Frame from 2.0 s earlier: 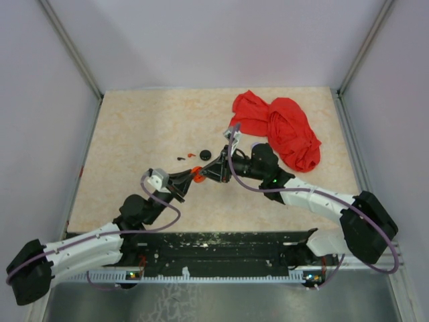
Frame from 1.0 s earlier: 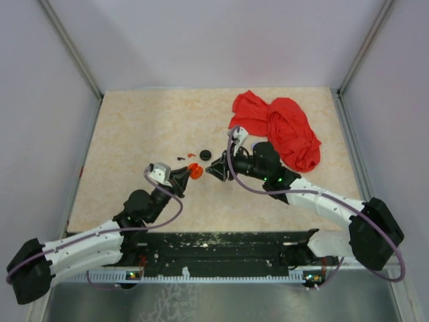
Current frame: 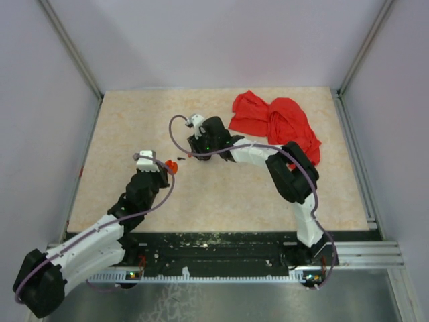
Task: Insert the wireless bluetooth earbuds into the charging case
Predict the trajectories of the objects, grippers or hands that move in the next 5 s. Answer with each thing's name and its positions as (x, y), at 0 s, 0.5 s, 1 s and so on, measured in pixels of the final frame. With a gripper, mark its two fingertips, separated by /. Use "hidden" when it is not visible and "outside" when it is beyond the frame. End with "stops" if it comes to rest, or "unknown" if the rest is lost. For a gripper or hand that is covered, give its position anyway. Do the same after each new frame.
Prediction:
orange charging case: (171, 167) (171, 167) (171, 167) (172, 167) (175, 169) (180, 171) (182, 171) (183, 172) (183, 172) (185, 172) (189, 174)
orange earbud: (192, 155) hidden hidden hidden hidden hidden hidden hidden (231, 191) (231, 191) hidden
robot's left gripper: (164, 165)/(166, 165) (164, 165)/(166, 165) (164, 166)/(166, 166) (164, 165)/(165, 165) (168, 166)/(169, 166) (174, 168)/(175, 168) (175, 168)/(177, 168) (175, 168)/(177, 169) (175, 168)/(177, 168) (177, 169)/(179, 169) (183, 170)/(185, 170)
robot's right gripper: (192, 154)/(198, 149) (189, 158)/(194, 152) (188, 157)/(193, 151) (188, 156)/(190, 153) (203, 172)/(205, 170) (223, 189)/(226, 186) (227, 193)/(232, 188) (223, 192)/(228, 188) (225, 192)/(229, 188) (226, 191)/(229, 189) (221, 178)/(223, 176)

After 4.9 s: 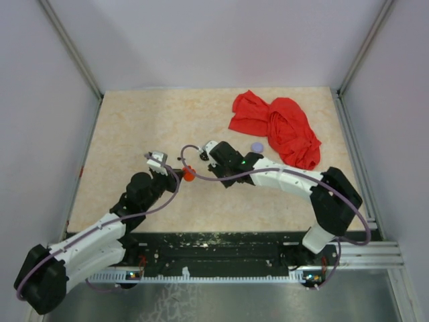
orange charging case: (188, 174) (195, 174) (201, 174) (201, 172) (201, 169) (201, 168) (201, 168) (200, 167) (199, 165) (195, 163) (196, 161)
robot's left gripper: (182, 170)/(184, 170) (189, 169)/(191, 170) (197, 169)/(198, 170) (199, 166)/(200, 167) (198, 164)/(199, 165) (197, 164)/(199, 165) (197, 165)/(198, 166) (196, 164)/(198, 165) (194, 163)/(196, 164) (189, 161)/(190, 161) (187, 158)/(188, 158)
robot's right gripper: (223, 181)/(225, 179) (210, 167)/(213, 164) (198, 167)/(200, 164) (195, 169)/(197, 166) (197, 169)/(199, 166) (197, 170)/(199, 167) (195, 174)/(198, 168) (194, 176)/(199, 167) (198, 170)/(206, 159) (208, 165)/(216, 157) (202, 166)/(206, 160)

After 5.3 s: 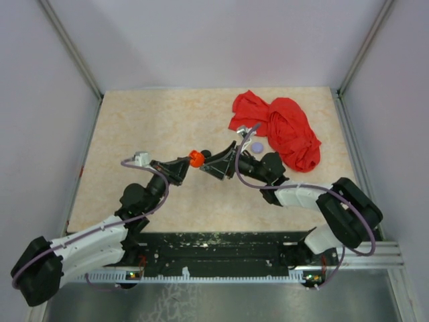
orange charging case: (196, 159) (199, 161) (199, 163) (199, 170) (200, 173) (202, 171) (209, 168) (245, 159) (262, 166) (262, 158) (264, 158)
robot's left gripper: (190, 157)/(191, 158) (194, 159)/(195, 159) (188, 158)/(192, 160) (187, 159)/(193, 163) (199, 166)/(197, 169) (198, 167)/(196, 171) (195, 165)/(196, 170) (177, 160)/(189, 163) (167, 166)/(184, 167) stops
robot's right gripper: (200, 166)/(203, 160) (200, 164)/(201, 161) (201, 165)/(201, 163) (201, 172)/(201, 169) (201, 175)/(201, 172) (203, 172)/(204, 169) (208, 168)/(209, 166) (245, 160)/(248, 160) (263, 166)/(265, 168) (261, 156)/(265, 159) (263, 160)/(273, 166)

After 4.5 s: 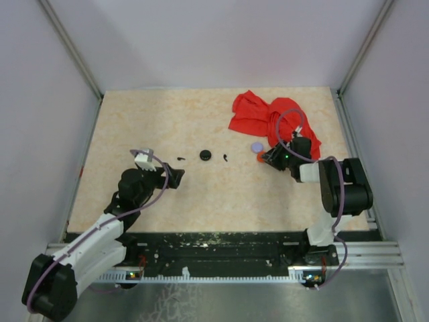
black charging case: (205, 155) (205, 155) (205, 155) (205, 155) hidden hidden hidden (209, 172) (204, 176) (203, 178) (201, 177)
robot's left gripper: (165, 168)/(183, 170) (165, 167)/(183, 169) (165, 171)/(183, 170) (163, 176)/(180, 173) (165, 176)/(181, 172) (166, 176)/(181, 172) (170, 177)/(184, 174) (184, 173)/(194, 171) (193, 174)/(198, 174) (200, 176)/(203, 176) (201, 176)/(202, 176)
robot's right gripper: (261, 156)/(265, 160) (264, 161)/(274, 167) (249, 160)/(265, 161) (214, 159)/(229, 153) (197, 158)/(211, 151) (198, 158)/(209, 152) (207, 170)/(216, 164) (205, 173)/(212, 163) (200, 180)/(204, 168) (198, 183)/(202, 170) (197, 184)/(201, 170)

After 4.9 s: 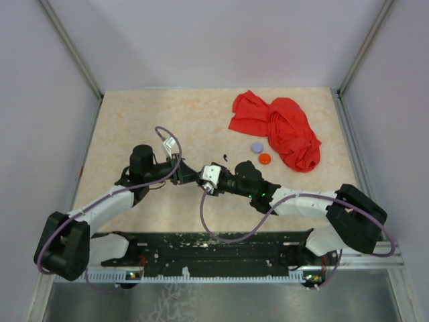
black charging case: (201, 178) (198, 172) (202, 170) (205, 173) (206, 175) (205, 174) (205, 173) (205, 175) (205, 176) (205, 176) (197, 167)
robot's left gripper: (201, 176)/(202, 176) (197, 171)/(199, 172) (200, 168)/(201, 171) (205, 173)/(206, 175) (205, 173)/(206, 176) (201, 167)/(204, 173) (196, 163)/(201, 170) (199, 166)/(202, 174) (202, 169)/(203, 174) (202, 172)/(202, 172) (193, 159)/(194, 160)
robot's right gripper: (198, 183)/(201, 170) (205, 178)/(213, 156) (207, 180)/(210, 163) (205, 180)/(205, 169) (205, 178)/(205, 175) (206, 178)/(205, 175) (207, 179)/(206, 175) (207, 180)/(206, 176) (206, 181)/(205, 177) (206, 181)/(205, 177) (206, 184)/(206, 171)

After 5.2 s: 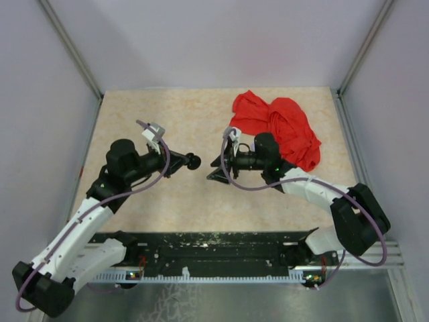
black charging case: (193, 162) (182, 163) (180, 164) stops
robot's left gripper: (187, 158)/(188, 158) (177, 159)/(178, 159) (174, 161)/(175, 162) stops
robot's right gripper: (207, 176)/(210, 165) (217, 156)/(224, 151) (223, 156)/(228, 154) (225, 156)/(227, 155) (222, 175)/(223, 174) (222, 179)/(225, 178) (226, 177)/(227, 177) (233, 177)/(235, 176) (229, 179)/(233, 178) (223, 184)/(227, 183) (224, 181)/(229, 179)

